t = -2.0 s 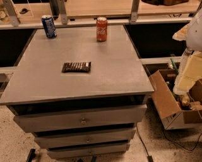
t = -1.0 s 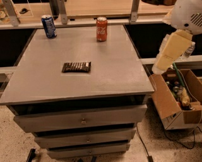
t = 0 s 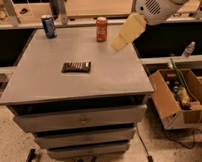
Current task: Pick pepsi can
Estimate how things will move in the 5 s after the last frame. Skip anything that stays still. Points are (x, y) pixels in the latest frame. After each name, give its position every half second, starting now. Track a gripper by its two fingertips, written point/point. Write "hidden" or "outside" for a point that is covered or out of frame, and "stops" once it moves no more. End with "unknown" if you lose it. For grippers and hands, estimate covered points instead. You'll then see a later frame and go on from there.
robot gripper: (111, 51)/(135, 9) (108, 50)/(133, 12) (104, 48)/(131, 13) (100, 45)/(128, 13) (95, 42)/(124, 13) (84, 45)/(111, 16) (72, 48)/(98, 20) (69, 47)/(95, 19) (68, 47)/(93, 18) (67, 47)/(91, 17) (66, 45)/(88, 17)

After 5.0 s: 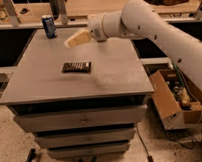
robot gripper: (66, 45)/(88, 17) (63, 42)/(84, 15) (57, 41)/(78, 15) (56, 41)/(76, 15) (54, 40)/(74, 16) (53, 39)/(73, 15) (51, 37)/(72, 13) (51, 34)/(72, 12) (53, 33)/(72, 11) (55, 33)/(73, 10) (54, 31)/(71, 9)

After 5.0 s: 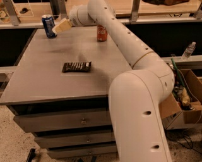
robot gripper: (54, 31)/(71, 9) (51, 31)/(68, 8) (49, 32)/(64, 8) (45, 31)/(61, 9) (41, 30)/(59, 9) (39, 28)/(57, 10) (38, 28)/(56, 10) (36, 29)/(53, 11) (35, 29)/(52, 12) (34, 29)/(50, 13) (33, 30)/(50, 14)

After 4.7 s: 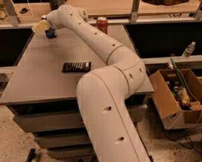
blue pepsi can: (49, 27) (49, 27) (49, 27) (49, 27) (49, 27) (48, 27) (47, 27) (46, 25) (44, 22) (45, 18) (47, 18)
robot gripper: (33, 29)/(50, 13) (34, 30)/(50, 14) (34, 31)/(50, 15) (34, 32)/(50, 16) (35, 31)/(49, 15) (37, 28)/(47, 17) (39, 26)/(44, 19) (38, 24)/(43, 17) (37, 20)/(43, 13) (38, 17)/(44, 8) (40, 17)/(46, 7)

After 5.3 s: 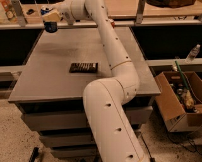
blue pepsi can: (49, 19) (47, 16) (45, 15) (44, 22) (45, 23) (46, 20) (47, 16) (48, 16) (48, 15) (56, 15) (64, 12)
robot gripper: (42, 17)/(48, 8) (40, 16)/(46, 5) (38, 15)/(43, 4) (37, 22)/(41, 10) (39, 24)/(44, 11) (40, 20)/(45, 8) (41, 16)/(46, 4) (41, 15)/(46, 2) (40, 13)/(46, 0) (49, 12)/(55, 0) (57, 10)/(64, 0)

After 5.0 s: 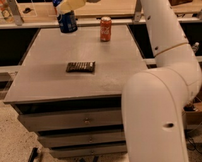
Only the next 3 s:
blue pepsi can: (64, 12) (70, 8) (70, 11) (66, 31) (65, 40) (63, 38) (62, 36)
robot gripper: (57, 10)/(64, 0) (62, 4)/(69, 0) (61, 7)/(69, 0) (58, 29)/(66, 17) (56, 39)/(65, 28) (55, 36)/(63, 26) (54, 34)/(62, 25)

